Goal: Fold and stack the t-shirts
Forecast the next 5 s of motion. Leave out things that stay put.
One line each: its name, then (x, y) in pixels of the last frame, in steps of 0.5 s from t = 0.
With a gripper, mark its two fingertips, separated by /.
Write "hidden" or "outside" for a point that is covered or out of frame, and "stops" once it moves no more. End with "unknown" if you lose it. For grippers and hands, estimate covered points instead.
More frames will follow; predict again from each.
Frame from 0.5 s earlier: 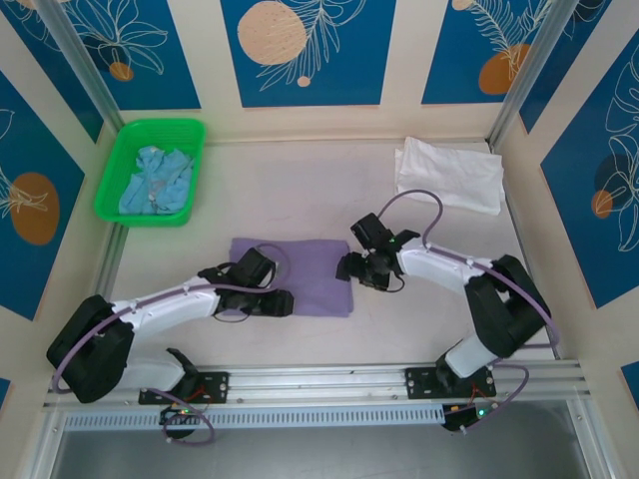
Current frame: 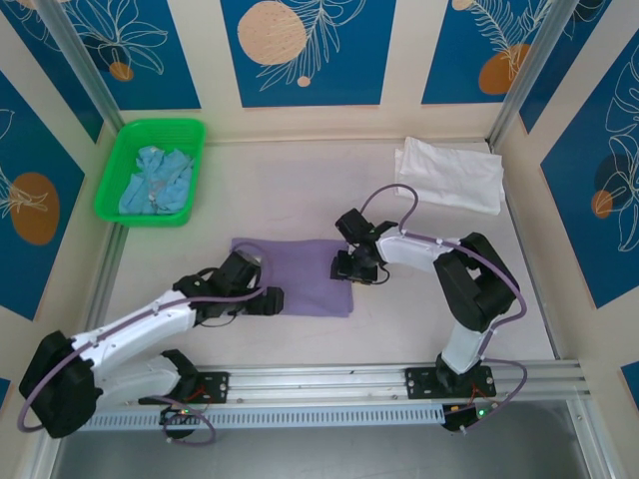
purple t-shirt: (292, 277) (302, 264) (312, 251) (344, 207) (364, 175) (381, 163) (396, 156) (409, 153) (419, 153) (427, 155) (434, 159)
robot's left gripper: (247, 299)/(278, 301) (220, 288)/(256, 288) (213, 295)/(249, 294) (204, 294)/(240, 289) stops
robot's right gripper: (337, 277)/(353, 280) (332, 279)/(337, 279) (350, 245)/(351, 245) (377, 186)/(378, 186) (391, 148)/(392, 148) (408, 135)/(409, 135) (419, 130)/(420, 130) (431, 128)/(432, 128) (440, 123)/(441, 124) (455, 127)/(456, 127) (473, 141)/(474, 141)

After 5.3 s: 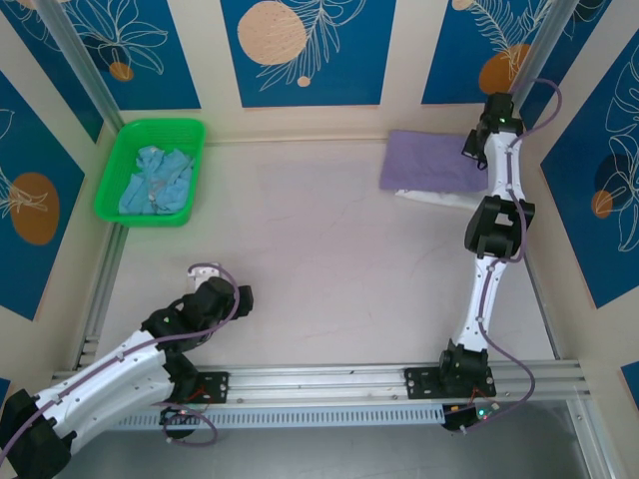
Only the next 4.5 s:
robot's left gripper: (207, 296)/(243, 291) (208, 296)/(244, 291) (213, 276)/(249, 268) (168, 207)/(208, 193) (146, 245)/(182, 232) (160, 242)/(195, 233) (178, 230)/(213, 227) (186, 229)/(221, 230) stops
robot's right gripper: (480, 155)/(481, 155) (475, 153)/(504, 167) (406, 152)/(441, 161) (402, 208)/(435, 212) (414, 214)/(443, 222) (404, 223)/(435, 223) (403, 224)/(434, 223) (406, 219)/(439, 219) stops

